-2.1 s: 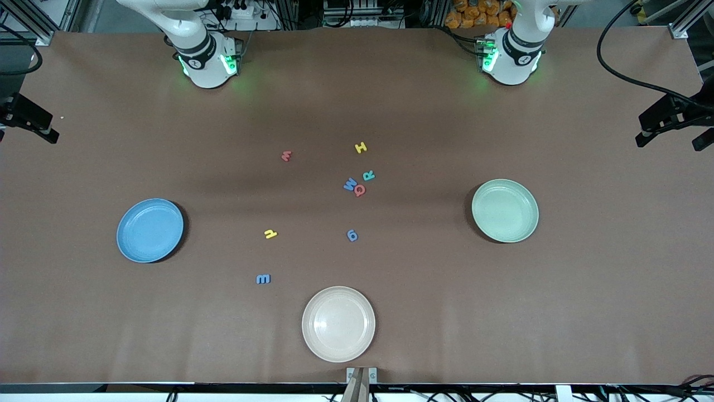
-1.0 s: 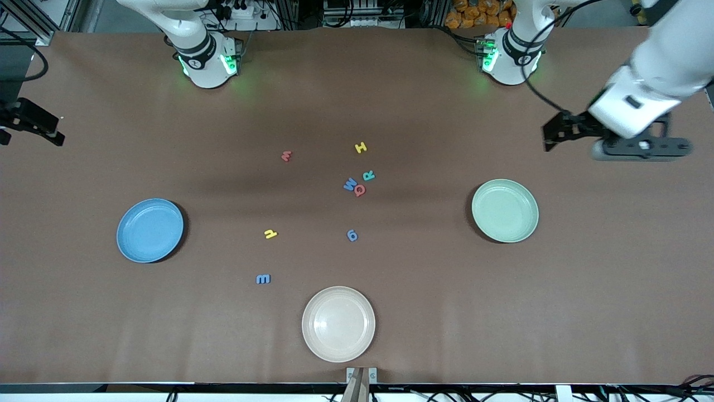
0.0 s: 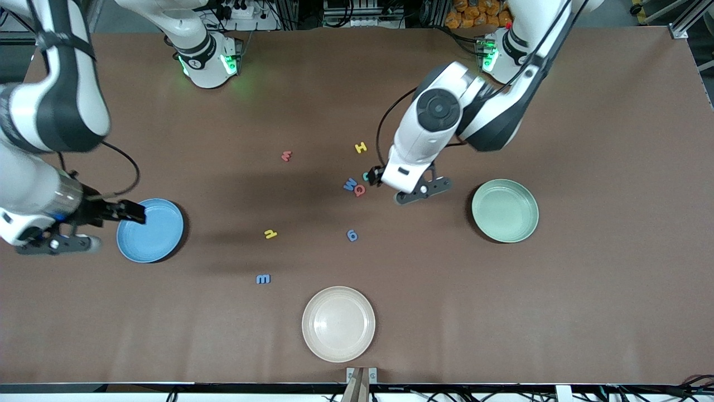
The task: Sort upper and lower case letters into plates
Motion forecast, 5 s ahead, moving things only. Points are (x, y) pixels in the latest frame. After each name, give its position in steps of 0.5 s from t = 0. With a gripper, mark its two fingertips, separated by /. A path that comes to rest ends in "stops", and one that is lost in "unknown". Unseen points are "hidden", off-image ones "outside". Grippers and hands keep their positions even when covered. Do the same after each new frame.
robot's left gripper: (378, 184)/(410, 174) (352, 195)/(378, 181) (346, 174)/(371, 161) (342, 164)/(367, 154) (352, 158)/(376, 148) (351, 154)/(374, 142) (355, 152)/(369, 145) (357, 151)/(365, 147) (363, 160)/(371, 156) (404, 175)/(414, 173) (479, 201)/(490, 201)
robot's right gripper: (105, 223)/(144, 221) (148, 249)/(184, 248) (186, 249)/(219, 256) (205, 243)/(232, 257) (234, 230)/(254, 250) (252, 227)/(265, 251) (258, 222)/(268, 248) (262, 220)/(271, 246) (264, 220)/(273, 246) (268, 227)/(273, 244) (270, 234)/(272, 241)

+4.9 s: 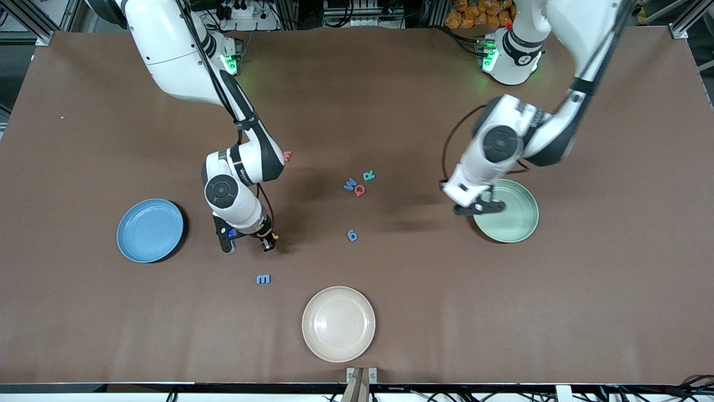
yellow letter u: (272, 236) (259, 245) (217, 241) (172, 231) hidden (166, 230) hidden hidden hidden hidden hidden
robot's left gripper: (456, 195)/(467, 194) (509, 207)/(520, 209) (490, 205)/(514, 209) (441, 198)/(470, 196) (391, 197)/(417, 187) (378, 195)/(403, 181) (364, 186)/(387, 171) (361, 182)/(384, 167) (360, 179)/(383, 165) (361, 181)/(385, 168) (362, 182)/(380, 172)
robot's right gripper: (270, 233)/(272, 241) (257, 243)/(260, 250) (210, 244)/(214, 251) (168, 229)/(174, 235) (148, 218)/(161, 230) (144, 214)/(165, 234) (149, 218)/(171, 237) (164, 222)/(186, 242) (180, 231)/(201, 251) (197, 242)/(219, 261) (198, 243)/(220, 262)

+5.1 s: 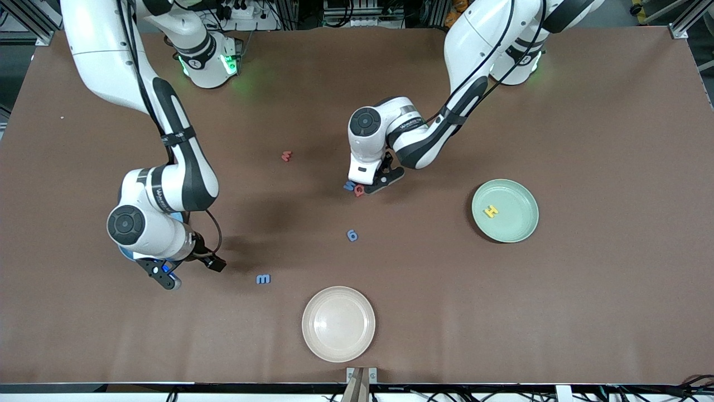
robot's left gripper: (364, 182)/(379, 174) (364, 182)/(378, 174) (362, 180)/(375, 173) (360, 182)/(374, 174) (360, 182)/(373, 174) (361, 181)/(370, 176) (364, 183)/(373, 177) (396, 193)/(406, 189) (464, 208)/(476, 207) (498, 210)/(511, 212) (498, 209)/(516, 212)
robot's right gripper: (199, 244)/(221, 263) (213, 244)/(237, 261) (220, 247)/(244, 264) (219, 250)/(244, 267) (219, 251)/(243, 268) (220, 252)/(244, 269) (220, 253)/(245, 270) (221, 264)/(247, 280) (252, 260)/(284, 264) (294, 247)/(325, 239) (330, 248)/(357, 236)

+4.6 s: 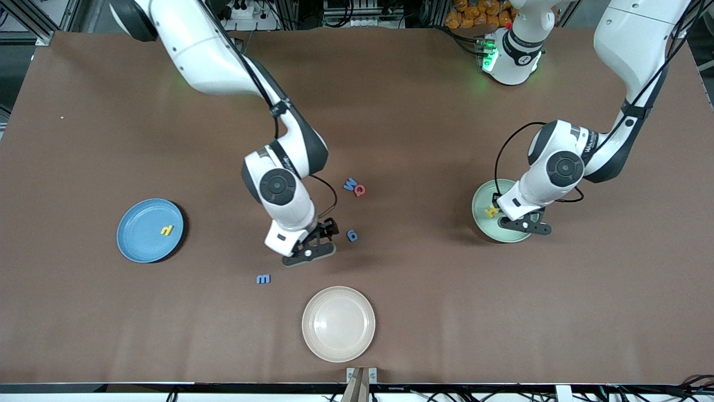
robot's left gripper: (501, 210)/(513, 212) (495, 208)/(517, 212) (454, 201)/(483, 201) (446, 200)/(475, 199) (446, 200)/(475, 199) (446, 200)/(475, 199) (446, 200)/(475, 199) (443, 201)/(472, 199) (411, 198)/(439, 192) (374, 197)/(400, 185) (362, 203)/(381, 185)
robot's right gripper: (298, 247)/(328, 238) (334, 247)/(361, 234) (337, 246)/(364, 234) (339, 244)/(365, 232) (337, 242)/(363, 231) (337, 242)/(364, 230) (345, 241)/(360, 234) (348, 237)/(356, 234) (298, 252)/(307, 250) (203, 254)/(213, 253) (172, 237)/(181, 236)

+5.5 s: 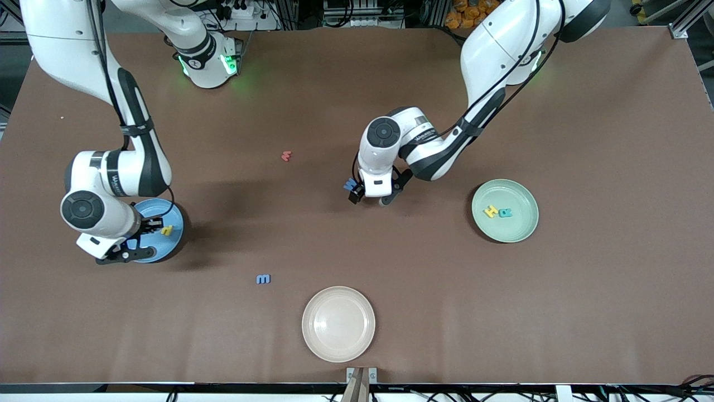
robot's left gripper: (357, 199)/(375, 179) (350, 203)/(367, 183) (350, 204)/(367, 186) (353, 202)/(362, 193) (353, 202)/(362, 193) (353, 202)/(362, 193) (355, 201)/(363, 193) (356, 200)/(364, 192) (358, 200)/(366, 191) (372, 203)/(381, 195) (405, 208)/(417, 203)
robot's right gripper: (141, 231)/(150, 229) (128, 228)/(153, 224) (138, 236)/(171, 232) (157, 243)/(189, 239) (181, 252)/(213, 245) (201, 261)/(232, 252) (203, 269)/(235, 258) (204, 275)/(235, 261) (195, 278)/(226, 263) (215, 284)/(243, 264) (240, 288)/(256, 259)

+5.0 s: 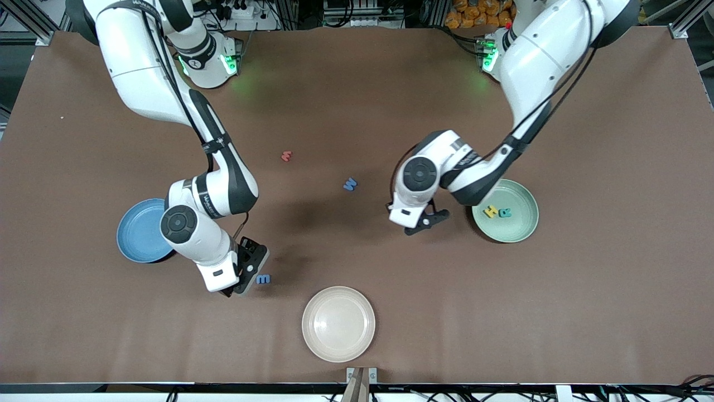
robot's left gripper: (401, 208)/(412, 203) (469, 206)/(482, 204) (483, 199)/(495, 199) (488, 199)/(501, 200) (474, 198)/(503, 197) (470, 198)/(499, 197) (470, 198)/(499, 197) (462, 201)/(491, 197) (418, 199)/(446, 192) (416, 203)/(444, 195) (406, 198)/(433, 189)
robot's right gripper: (239, 288)/(256, 260) (258, 286)/(266, 256) (262, 284)/(266, 255) (258, 292)/(262, 262) (258, 294)/(262, 265) (258, 294)/(262, 265) (258, 295)/(262, 265) (260, 295)/(264, 265) (266, 293)/(271, 263) (260, 294)/(266, 264) (261, 298)/(267, 269)

